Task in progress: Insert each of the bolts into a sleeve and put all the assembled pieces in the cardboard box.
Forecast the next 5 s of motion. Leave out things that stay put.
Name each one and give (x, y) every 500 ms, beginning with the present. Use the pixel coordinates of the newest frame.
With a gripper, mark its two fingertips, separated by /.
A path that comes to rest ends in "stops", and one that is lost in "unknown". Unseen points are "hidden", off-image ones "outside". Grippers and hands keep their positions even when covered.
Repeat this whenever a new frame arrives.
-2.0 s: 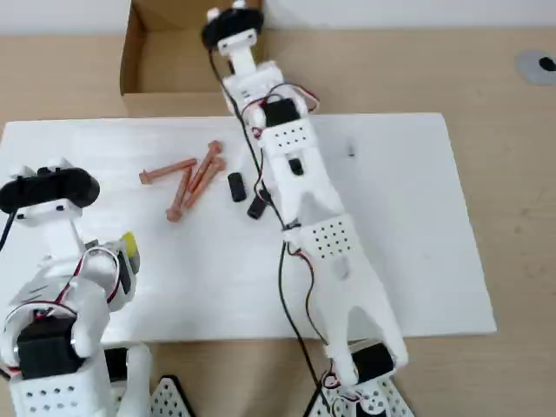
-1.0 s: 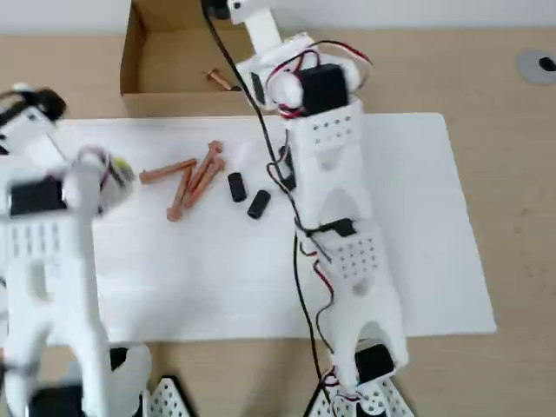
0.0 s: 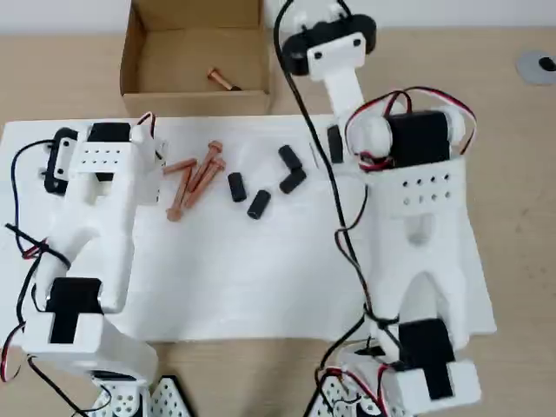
copper bolt: (168, 170) (168, 170) (170, 172) (170, 169) (140, 145) (134, 178) (127, 210) (123, 230) stops
copper bolt: (180, 195) (180, 195) (182, 197) (191, 208) stops
copper bolt: (205, 166) (205, 166) (207, 168) (214, 175) stops
copper bolt: (205, 182) (205, 182) (207, 184) (216, 190) stops
left gripper: (142, 193)/(154, 159) (146, 189)/(152, 163) (150, 185)/(152, 167) (143, 176)/(149, 161) (113, 139)/(121, 127) (111, 166)/(125, 152) (110, 192)/(130, 176) (108, 214)/(138, 192) (108, 222)/(144, 190) (110, 224)/(142, 182) (110, 225)/(142, 184)
right gripper: (334, 128)/(369, 120) (335, 130)/(370, 122) (335, 132)/(370, 124) (335, 132)/(370, 124) (331, 135)/(366, 126) (311, 147)/(344, 137) (290, 160)/(322, 147) (278, 168)/(308, 154) (271, 169)/(302, 156) (253, 172)/(285, 160) (230, 175)/(264, 163)

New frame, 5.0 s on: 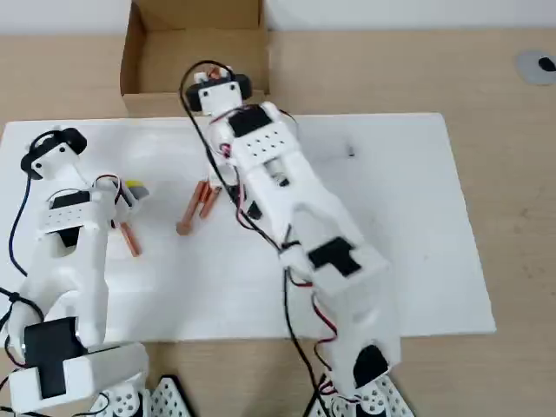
copper bolt: (123, 230) (123, 230) (123, 230) (123, 230) (123, 230) (123, 230) (124, 231) (124, 231) (124, 232) (94, 199) (63, 166)
left gripper: (110, 225)/(142, 184) (110, 225)/(142, 184) (110, 225)/(142, 184) (110, 225)/(142, 184) (110, 225)/(142, 184) (110, 225)/(142, 184) (111, 225)/(137, 194) (111, 225)/(130, 205) (112, 225)/(122, 217) (79, 178)/(90, 169) (45, 130)/(58, 121)
right gripper: (230, 175)/(264, 163) (222, 177)/(258, 163) (222, 176)/(257, 163) (226, 186)/(264, 171) (223, 189)/(258, 176) (224, 191)/(256, 175) (224, 187)/(251, 173) (223, 181)/(245, 171) (222, 175)/(238, 169) (215, 143)/(232, 135) (208, 110)/(226, 101)

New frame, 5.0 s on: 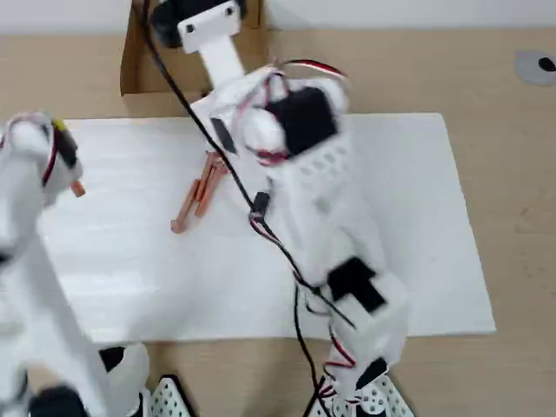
copper bolt: (63, 166) (31, 184) (75, 123) (114, 160) (120, 194) (142, 191) (136, 169) (157, 168) (172, 169) (179, 172) (189, 179)
black sleeve: hidden hidden (182, 188) (181, 191) (195, 175) (195, 183) (195, 200) (205, 208) (209, 215) (210, 217) (213, 220)
left gripper: (45, 130)/(58, 121) (0, 166)/(15, 155) (47, 110)/(68, 97) (89, 146)/(112, 133) (95, 179)/(119, 166) (117, 174)/(140, 164) (111, 156)/(130, 144) (132, 152)/(151, 141) (149, 150)/(166, 141) (157, 151)/(175, 143) (171, 162)/(189, 155)
right gripper: (208, 110)/(226, 101) (217, 149)/(237, 136) (175, 196)/(195, 182) (173, 200)/(193, 184) (186, 184)/(206, 168) (186, 192)/(206, 177) (186, 208)/(207, 193) (193, 215)/(215, 197) (196, 222)/(219, 203) stops

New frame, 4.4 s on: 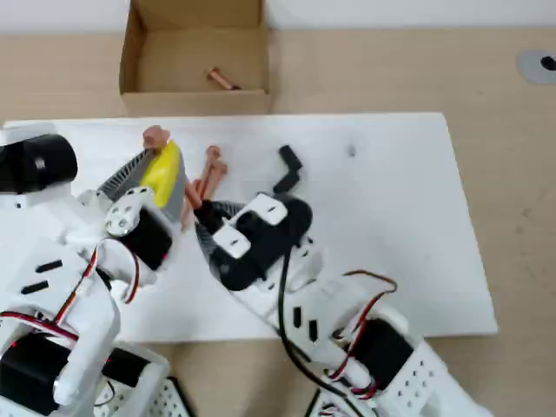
copper bolt: (176, 170) (187, 178) (185, 196) (195, 208) (202, 213) (193, 206) (189, 222) (188, 222) (198, 221) (218, 206) (236, 172)
black sleeve: (209, 216) (212, 219) (213, 223) (220, 226) (223, 230) (218, 230) hidden hidden hidden (230, 216) (243, 162)
left gripper: (154, 149)/(172, 141) (168, 160)/(186, 152) (166, 188)/(187, 180) (177, 203)/(199, 197) (183, 205)/(206, 200) (178, 207)/(199, 200) (182, 224)/(212, 215) (182, 223)/(212, 214) (178, 226)/(211, 218) (170, 233)/(203, 229) (147, 229)/(179, 225)
right gripper: (196, 223)/(219, 203) (199, 225)/(220, 205) (200, 229)/(221, 209) (207, 236)/(228, 216) (210, 239)/(229, 220) (205, 235)/(224, 215) (196, 233)/(216, 215) (196, 232)/(216, 214) (194, 228)/(214, 206) (202, 212)/(225, 187) (219, 159)/(243, 139)

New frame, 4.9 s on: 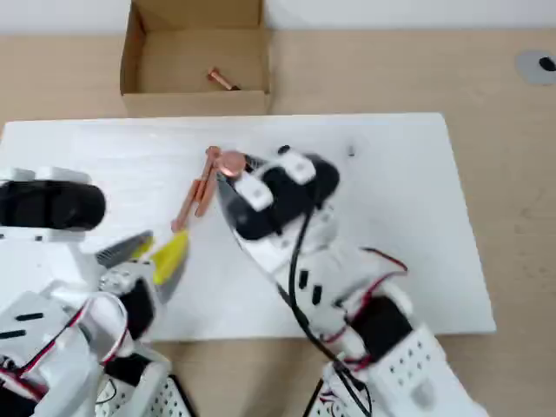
copper bolt: (236, 172) hidden hidden hidden hidden hidden hidden hidden (230, 79) stops
copper bolt: (186, 207) (186, 207) (186, 207) (186, 207) (186, 207) (186, 207) (185, 206) (184, 206) (183, 205) (185, 207) (173, 183)
black sleeve: (245, 181) (235, 88) (224, 26) (224, 32) (228, 63) (217, 84) (212, 88) stops
left gripper: (153, 235)/(186, 231) (121, 209)/(152, 201) (107, 200)/(135, 190) (113, 209)/(140, 201) (113, 218)/(140, 211) (117, 198)/(144, 190) (131, 197)/(158, 186) (149, 202)/(175, 187) (166, 207)/(192, 189) (175, 211)/(192, 207) (164, 188)/(177, 192)
right gripper: (219, 176)/(244, 155) (218, 87)/(240, 74) (214, 28)/(234, 19) (216, 34)/(234, 28) (220, 65)/(239, 59) (221, 62)/(254, 53) (273, 48)/(311, 37) (338, 33)/(377, 22) (402, 18)/(443, 7) (415, 15)/(456, 3) (418, 14)/(458, 3)

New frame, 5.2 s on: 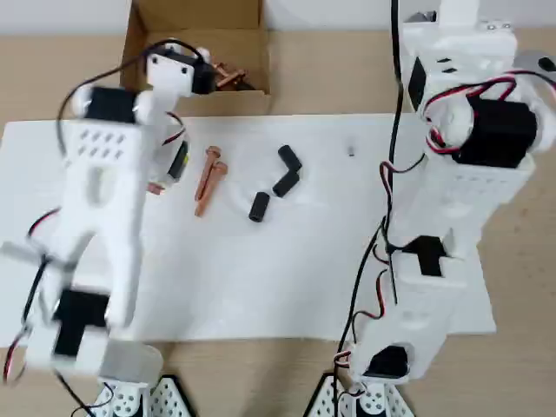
copper bolt: (163, 167) (160, 192) (156, 218) (153, 238) (153, 237) (153, 237) (153, 237) (153, 237) (153, 240) (155, 246) (156, 253)
left gripper: (155, 172)/(169, 176) (148, 194)/(159, 203) (142, 215)/(150, 230) (135, 235)/(146, 249) (123, 242)/(156, 230) (114, 248)/(135, 211) (133, 255)/(146, 219) (134, 253)/(145, 212) (137, 253)/(146, 217) (139, 255)/(145, 229) (141, 256)/(145, 241)
right gripper: (420, 14)/(459, 3) (398, 79)/(435, 66) (376, 144)/(412, 128) (358, 198)/(392, 179) (355, 203)/(390, 185) (346, 204)/(381, 184) (330, 207)/(364, 187) stops

